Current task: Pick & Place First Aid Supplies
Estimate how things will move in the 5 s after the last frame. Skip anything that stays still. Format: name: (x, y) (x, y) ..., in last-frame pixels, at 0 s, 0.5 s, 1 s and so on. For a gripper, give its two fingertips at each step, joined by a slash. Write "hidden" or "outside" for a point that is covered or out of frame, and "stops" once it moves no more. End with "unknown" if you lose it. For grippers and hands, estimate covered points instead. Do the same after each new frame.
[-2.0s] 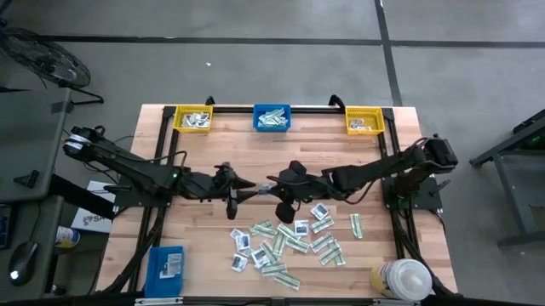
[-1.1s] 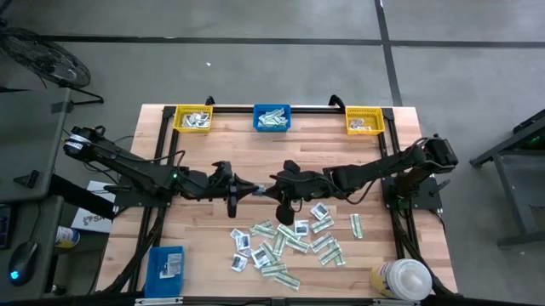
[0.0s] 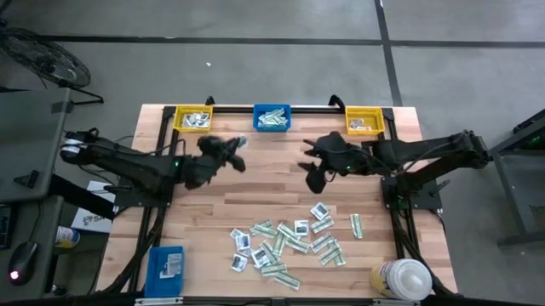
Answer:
white and blue square packet: (242, 142) (223, 123) (207, 115) (203, 120) (202, 121) hidden (202, 121) stops
robot's left gripper: (239, 137)/(239, 137) (221, 119)/(221, 119) (196, 112)/(196, 112) (195, 111)/(197, 110) (213, 113)/(218, 113) (244, 141)/(246, 142) (274, 180)/(274, 180) (302, 201)/(302, 201) (314, 209)/(314, 209) stops
robot's right gripper: (298, 165)/(304, 155) (309, 154)/(317, 145) (313, 139)/(323, 132) (315, 135)/(323, 127) (315, 148)/(321, 138) (323, 178)/(330, 172) (328, 192)/(337, 189) (335, 199)/(345, 196) (346, 197)/(356, 194) (348, 190)/(358, 188) (340, 197)/(349, 195)

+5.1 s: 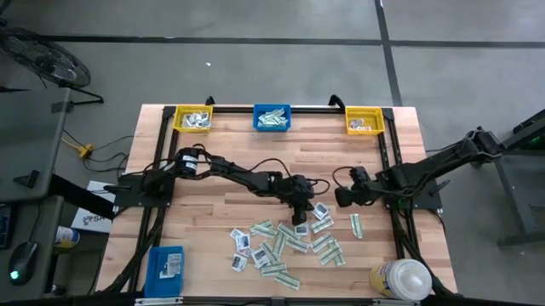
white and blue square packet: (319, 211) (320, 211) (320, 211) (320, 211) (320, 211) (321, 210) (322, 211) (322, 211) (323, 211) (323, 211) (322, 197)
robot's left gripper: (314, 209)/(314, 209) (310, 211)/(310, 211) (310, 211)/(310, 211) (309, 211)/(309, 211) (309, 211)/(309, 212) (310, 212)/(310, 212) (313, 210)/(313, 211) (312, 210)/(312, 210) (312, 210)/(312, 210) (312, 209)/(312, 210) (307, 200)/(308, 200)
robot's right gripper: (337, 198)/(346, 196) (331, 210)/(340, 208) (322, 215)/(331, 213) (322, 213)/(328, 212) (327, 212)/(327, 212) (331, 209)/(331, 209) (333, 207)/(334, 207) (326, 209)/(333, 208) (324, 214)/(330, 213) (328, 212)/(328, 212) (327, 210)/(327, 210)

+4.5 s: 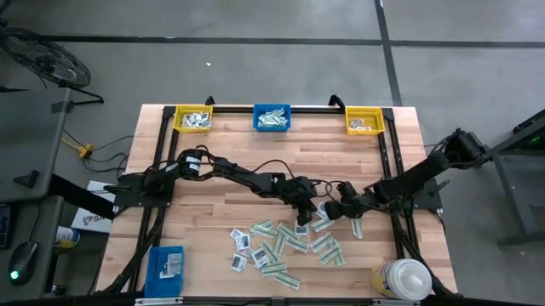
white and blue square packet: (323, 211) (322, 197) (322, 182) (321, 168) (323, 151) (321, 145) (314, 145) (308, 139) (281, 128) (230, 117) (199, 116)
robot's left gripper: (312, 209)/(312, 210) (307, 200)/(308, 200) (297, 168)/(297, 169) (305, 144)/(305, 144) (314, 141)/(315, 148) (313, 139)/(317, 149) (314, 141)/(315, 145) (315, 144)/(315, 144) (274, 122)/(274, 122) (231, 108)/(231, 108) (222, 115)/(222, 115)
robot's right gripper: (328, 212)/(328, 212) (327, 210)/(327, 210) (322, 195)/(322, 195) (324, 169)/(324, 169) (329, 152)/(329, 152) (324, 145)/(324, 145) (319, 144)/(319, 144) (318, 146)/(319, 144) (328, 135)/(333, 125) (333, 126)/(339, 118) (336, 118)/(344, 111)

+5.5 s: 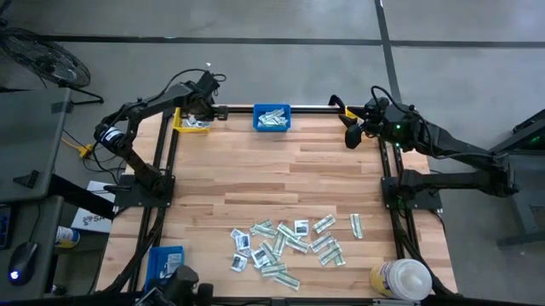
robot's left gripper: (211, 118)/(211, 118) (204, 110)/(204, 110) (191, 118)/(191, 118) (188, 117)/(195, 118) (225, 112)/(230, 113) (261, 137)/(265, 141) (267, 160)/(269, 166) (268, 171)/(269, 178) stops
robot's right gripper: (338, 116)/(346, 109) (339, 115)/(347, 108) (338, 116)/(346, 109) (338, 117)/(346, 110) (338, 143)/(344, 135) (353, 177)/(355, 169) (367, 213)/(369, 203) (359, 219)/(358, 208) (356, 220)/(356, 210) (354, 221)/(354, 212) (354, 220)/(354, 216)

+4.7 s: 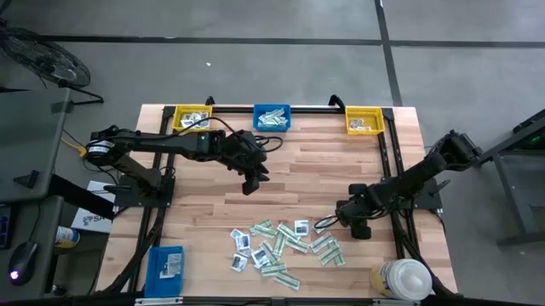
green wrapped bandage: hidden hidden hidden (340, 201) (313, 161) (291, 134) (272, 115) stops
robot's left gripper: (268, 173)/(269, 179) (268, 173)/(268, 179) (266, 173)/(267, 180) (267, 170)/(268, 177) (268, 162)/(270, 168) (265, 156)/(268, 162) (246, 139)/(249, 145) (243, 139)/(244, 146) (242, 141)/(243, 149) stops
robot's right gripper: (354, 221)/(354, 213) (354, 220)/(354, 217) (352, 217)/(352, 217) (342, 196)/(342, 196) (319, 160)/(319, 160) (297, 135)/(297, 135) (275, 112)/(275, 112) (275, 110)/(276, 110) (277, 105)/(282, 104) (309, 129)/(314, 126) (324, 178)/(329, 175)

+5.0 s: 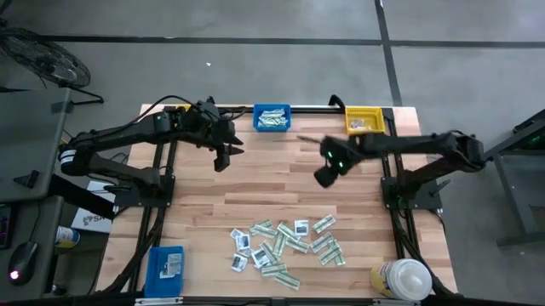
green wrapped bandage: (324, 224) (324, 224) (324, 224) (324, 224) (323, 224) (323, 224) (323, 224) (316, 210) (304, 179) (289, 141) (276, 121)
robot's left gripper: (242, 144)/(243, 150) (242, 144)/(244, 150) (246, 158)/(248, 163) (248, 165)/(249, 171) (248, 168)/(249, 174) (247, 168)/(249, 174) (247, 168)/(248, 174) (247, 169)/(248, 174) (247, 168)/(248, 174) (247, 165)/(248, 171) (233, 151)/(233, 158)
robot's right gripper: (324, 178)/(329, 175) (329, 207)/(333, 204) (337, 218)/(340, 215) (333, 220)/(337, 217) (330, 223)/(333, 220) (330, 223)/(332, 220) (332, 221)/(332, 221) (325, 210)/(325, 210) (317, 181)/(317, 181) (302, 139)/(302, 139) (280, 115)/(280, 115)

